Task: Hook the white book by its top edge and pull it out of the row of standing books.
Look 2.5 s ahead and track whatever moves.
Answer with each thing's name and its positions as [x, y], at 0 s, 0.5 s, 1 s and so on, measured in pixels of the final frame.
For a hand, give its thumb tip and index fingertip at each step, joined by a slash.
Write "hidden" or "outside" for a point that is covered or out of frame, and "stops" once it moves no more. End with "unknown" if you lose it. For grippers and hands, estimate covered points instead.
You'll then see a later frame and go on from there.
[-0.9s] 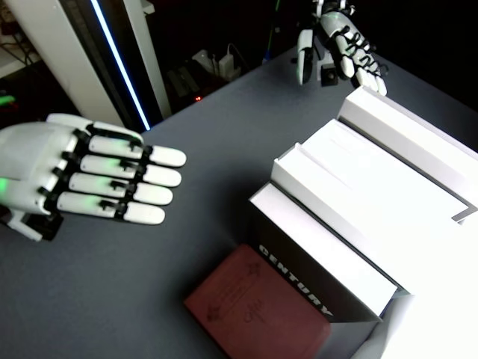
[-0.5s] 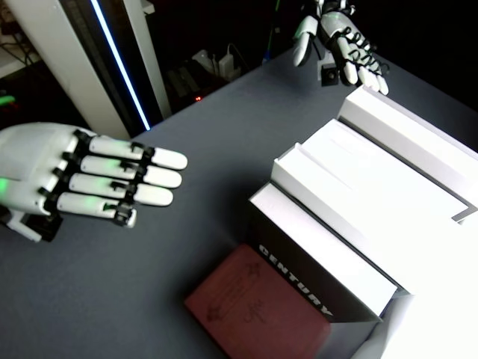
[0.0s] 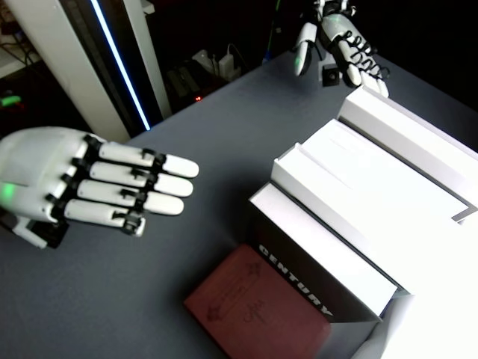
white book: [340, 223] [340, 223] [340, 223] [340, 223] [332, 214] [303, 188]
left robot hand: [133, 163]/[197, 170] [140, 150]/[209, 141] [192, 154]/[273, 141] [226, 157]/[310, 150] [238, 146]/[313, 139] [217, 127]/[268, 114]

